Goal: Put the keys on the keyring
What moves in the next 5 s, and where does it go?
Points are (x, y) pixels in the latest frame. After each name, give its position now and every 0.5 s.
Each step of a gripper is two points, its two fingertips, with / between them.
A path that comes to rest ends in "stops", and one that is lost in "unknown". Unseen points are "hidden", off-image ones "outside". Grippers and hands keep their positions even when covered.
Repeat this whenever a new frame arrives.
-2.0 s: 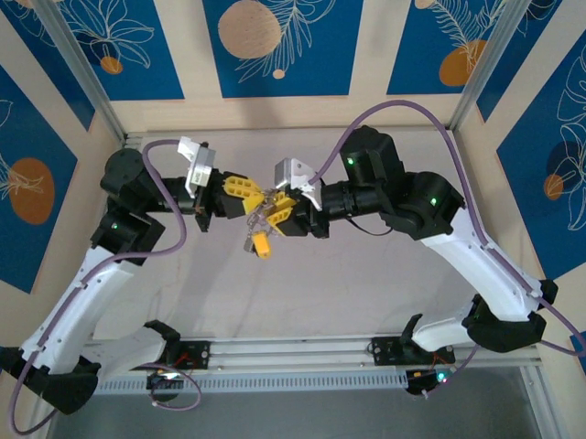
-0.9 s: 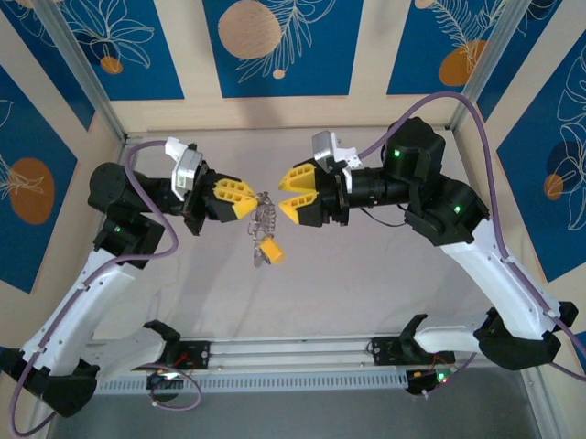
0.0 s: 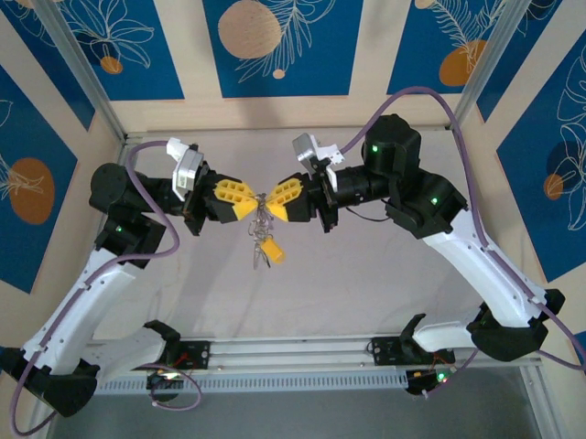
metal keyring plate with small rings: (260, 230) (248, 225) (246, 230) (250, 229) (254, 228) (253, 229) (251, 231) (252, 228) (255, 219) (260, 215) (266, 226)
key with yellow tag: (270, 251) (250, 249) (264, 244) (259, 248) (254, 252) (255, 251) (257, 250) (259, 246) (261, 238) (267, 233) (279, 240)
key with purple tag: (269, 219) (261, 215) (260, 217) (261, 218) (262, 219) (261, 219) (260, 219) (260, 216) (259, 208) (260, 205) (264, 215)
robot's left gripper: (256, 201)/(256, 201) (256, 200)/(256, 200) (254, 198)/(254, 198) (255, 197)/(255, 197) (254, 198)/(254, 198) (255, 197)/(255, 197) (255, 197)/(255, 197) (255, 197)/(255, 197) (257, 179)/(256, 192) (252, 192)/(254, 204) (259, 197)/(260, 209)
robot's right gripper: (266, 206)/(266, 206) (264, 206)/(264, 206) (264, 208)/(262, 193) (266, 200)/(267, 181) (260, 202)/(261, 182) (272, 199)/(273, 178) (257, 204)/(257, 194) (259, 200)/(259, 200) (267, 189)/(267, 189) (263, 191)/(263, 191) (265, 205)/(265, 205)

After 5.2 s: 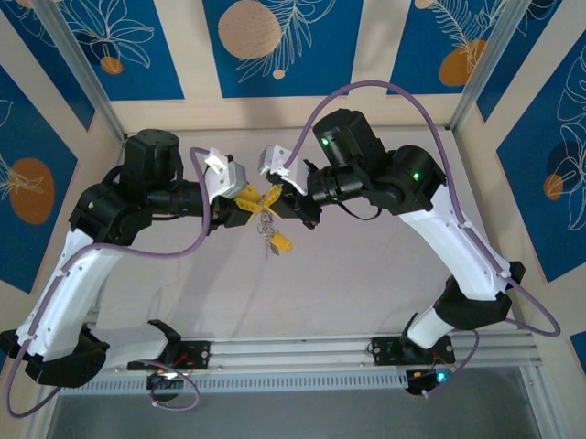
key with yellow tag: (280, 242) (271, 249) (272, 247) (276, 245) (278, 243) (273, 247) (263, 253) (259, 252) (254, 251) (273, 247) (267, 244)
robot's right gripper: (265, 206)/(265, 205) (266, 209)/(267, 204) (273, 212)/(275, 199) (274, 208)/(274, 207) (269, 211)/(269, 211) (265, 218)/(265, 206) (289, 208)/(292, 187) (268, 202)/(269, 191) (277, 205)/(280, 186) (265, 207)/(267, 192) (266, 201)/(266, 200)

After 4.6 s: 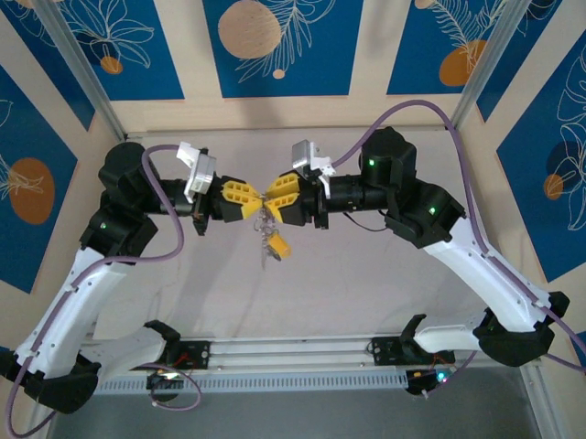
metal keyring plate with small rings: (265, 230) (265, 221) (266, 212) (266, 227) (262, 226) (260, 225) (259, 226) (251, 224) (256, 222) (265, 219) (260, 223)
key with yellow tag: (278, 246) (264, 243) (286, 222) (280, 242) (268, 247) (274, 245) (272, 246) (263, 245) (261, 243) (260, 241) (263, 239)
key with purple tag: (271, 217) (266, 210) (265, 200) (264, 212) (263, 213) (266, 212) (270, 210) stops
robot's left gripper: (260, 200)/(260, 200) (259, 190)/(259, 199) (251, 190)/(253, 205) (255, 191)/(257, 202) (259, 197)/(260, 204) (261, 205)/(261, 205) (262, 198)/(262, 198) (265, 196)/(265, 196) (264, 197)/(264, 197) (260, 195)/(260, 195) (257, 192)/(257, 192)
robot's right gripper: (265, 206)/(266, 195) (266, 198)/(266, 198) (265, 193)/(265, 193) (266, 205)/(266, 205) (264, 207)/(264, 206) (263, 212)/(264, 203) (270, 211)/(270, 210) (269, 210)/(269, 210) (262, 213)/(262, 212) (271, 210)/(271, 210) (272, 207)/(273, 204)

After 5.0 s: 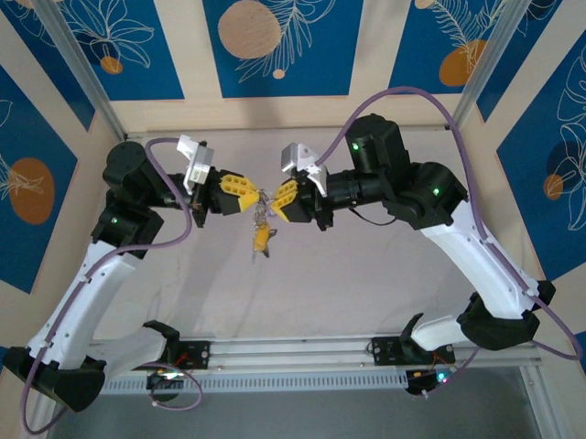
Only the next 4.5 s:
metal keyring plate with small rings: (260, 223) (261, 236) (254, 238) (248, 241) stops
key with yellow tag: (263, 239) (278, 241) stops
key with purple tag: (272, 209) (263, 213) (267, 218) (271, 223) (278, 223) stops
robot's left gripper: (257, 192)/(257, 192) (258, 209)/(258, 210) (258, 226)/(258, 226) (268, 217)/(268, 217) (266, 218)/(272, 221) (239, 199)/(264, 210) (180, 195)/(215, 198) (164, 203)/(198, 201) (167, 213)/(199, 212) (169, 208)/(201, 207)
robot's right gripper: (272, 208)/(273, 204) (307, 206)/(323, 188) (306, 197)/(325, 181) (312, 192)/(331, 180) (317, 191)/(343, 179) (354, 187)/(385, 186) (368, 198)/(399, 199) (373, 205)/(404, 204) (366, 211)/(394, 208) (368, 204)/(397, 202)

